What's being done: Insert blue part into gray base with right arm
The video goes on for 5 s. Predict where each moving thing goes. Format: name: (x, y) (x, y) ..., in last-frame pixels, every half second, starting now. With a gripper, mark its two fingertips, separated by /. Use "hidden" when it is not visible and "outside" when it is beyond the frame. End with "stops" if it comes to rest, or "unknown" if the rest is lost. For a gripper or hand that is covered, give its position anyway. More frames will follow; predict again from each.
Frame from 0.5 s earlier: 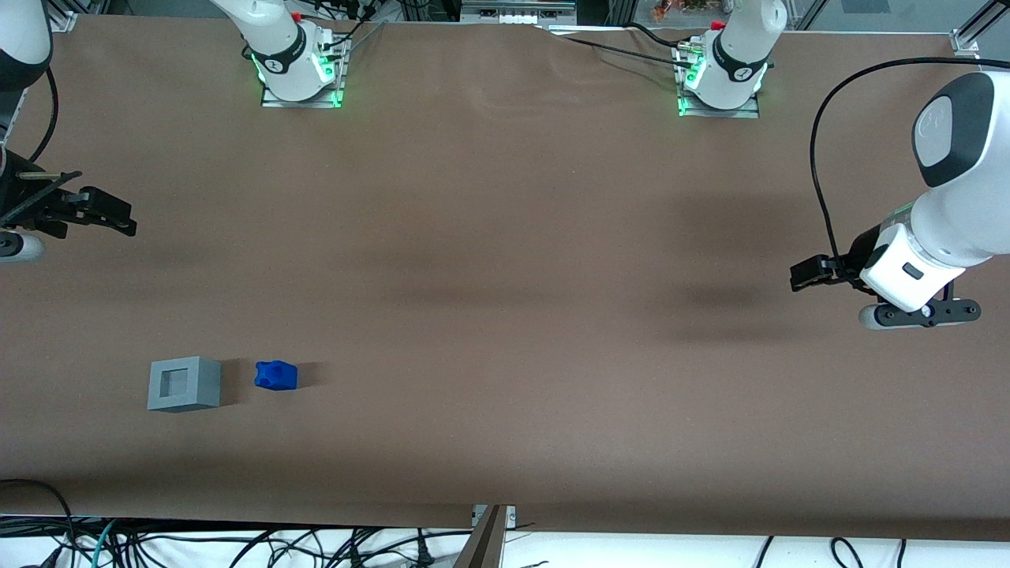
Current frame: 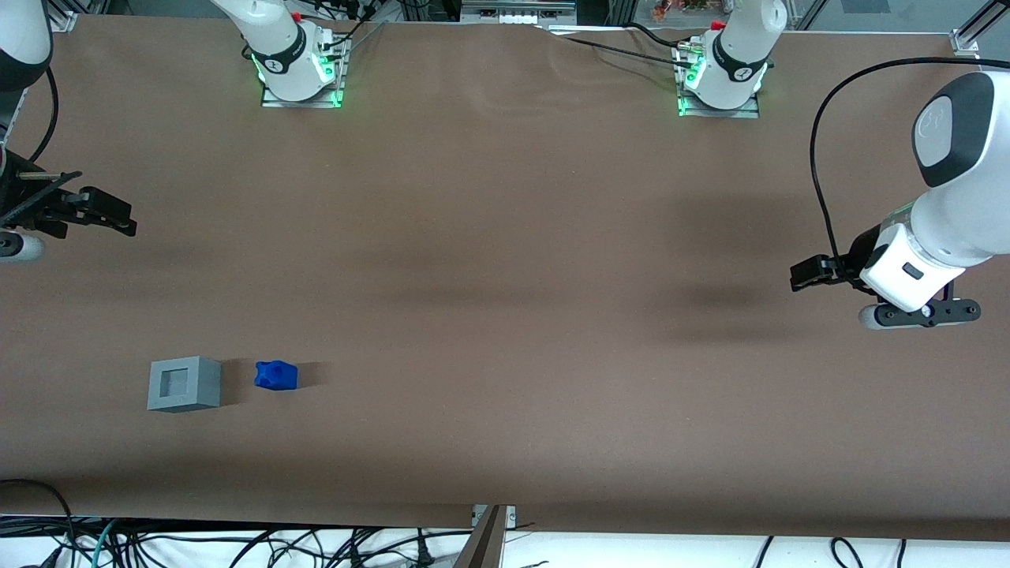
gripper: (68, 233)/(131, 230) (68, 233)/(131, 230) (68, 233)/(131, 230) (74, 235)/(137, 231) (73, 235)/(137, 232) (82, 250)/(144, 246) (154, 327)/(209, 322) (230, 374)/(278, 371) (241, 378)/(286, 376) (250, 380)/(288, 379) (253, 385)/(277, 385)

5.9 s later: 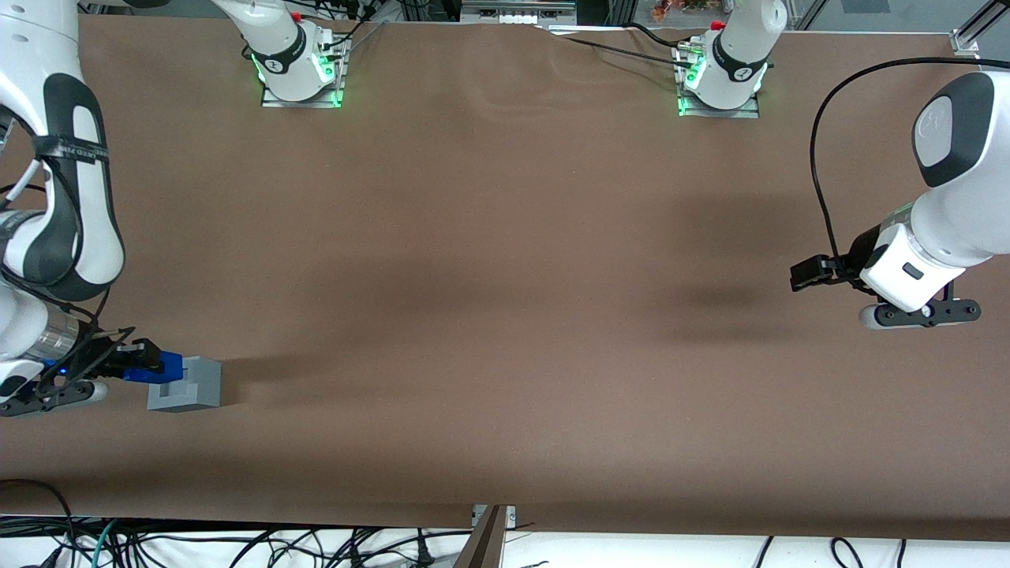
gripper: (136, 376)/(162, 370) (141, 388)/(167, 381) (139, 387)/(164, 381) (139, 387)/(164, 381) (138, 387)/(164, 382) (151, 385)/(175, 381) (150, 385)/(175, 381) (140, 385)/(185, 378) (94, 367)/(146, 356) (68, 315)/(130, 297) (40, 284)/(110, 266)

